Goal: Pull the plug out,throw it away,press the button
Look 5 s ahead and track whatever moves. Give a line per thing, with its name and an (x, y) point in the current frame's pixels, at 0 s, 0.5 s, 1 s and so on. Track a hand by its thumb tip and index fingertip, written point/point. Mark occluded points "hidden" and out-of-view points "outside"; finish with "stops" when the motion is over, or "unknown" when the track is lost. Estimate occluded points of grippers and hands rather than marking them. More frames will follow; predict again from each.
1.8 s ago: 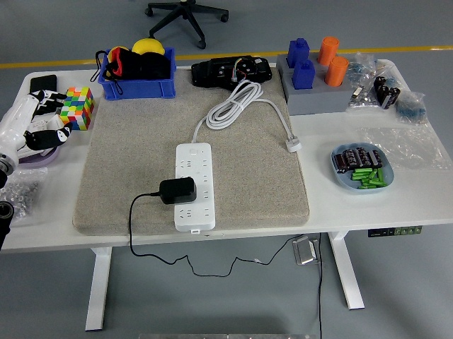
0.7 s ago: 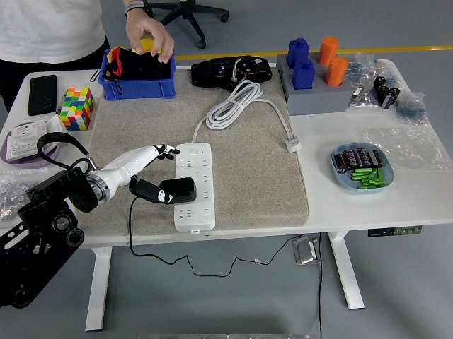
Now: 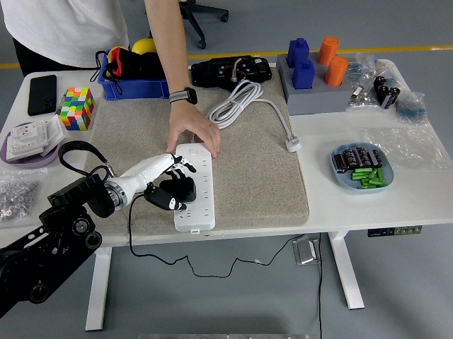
black power adapter plug: (178, 191) (180, 193) (180, 184) (154, 153) (134, 156) (130, 164) (128, 167) (127, 167) hidden hidden hidden
white and black robot hand: (185, 207)/(195, 171) (191, 206)/(197, 179) (193, 197)/(196, 172) (168, 166)/(166, 137) (149, 167)/(144, 142) (144, 176)/(143, 148) (153, 173)/(142, 134) (182, 151)/(170, 108) (187, 149)/(187, 132) (184, 148)/(195, 152) (183, 143)/(194, 149)
human hand, with watch on the right: (169, 154)/(214, 157) (173, 153)/(214, 157) (174, 151)/(214, 157) (172, 153)/(214, 153) (185, 142)/(216, 150) stops
human hand on the left: outside outside outside (8, 8)/(2, 16) (9, 8)/(4, 16) (7, 19)/(2, 26) (10, 22)/(6, 29) (13, 24)/(9, 31) (14, 25)/(10, 32) stops

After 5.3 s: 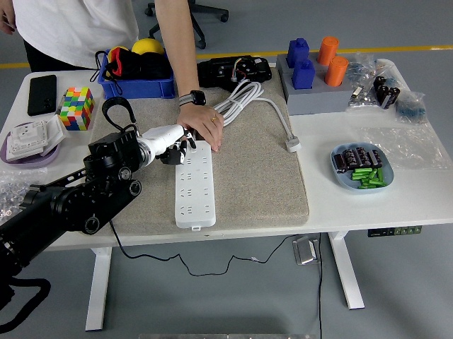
white and black robot hand: (184, 143)/(195, 148) (185, 145)/(196, 150) (188, 141)/(199, 144) (156, 110)/(169, 110) (130, 122)/(122, 94) (118, 125)/(94, 91) (113, 120)/(85, 86) (111, 121)/(83, 84) (109, 118)/(81, 80) stops
human hand, with watch on the right: (188, 141)/(216, 151) (188, 141)/(216, 151) (188, 141)/(216, 151) (189, 141)/(216, 150) (154, 88)/(177, 94) outside outside outside outside outside outside
human hand on the left: (15, 28)/(12, 34) (15, 28)/(13, 34) (15, 30)/(13, 35) (16, 30)/(14, 36) (7, 23)/(3, 27) outside outside outside outside outside outside

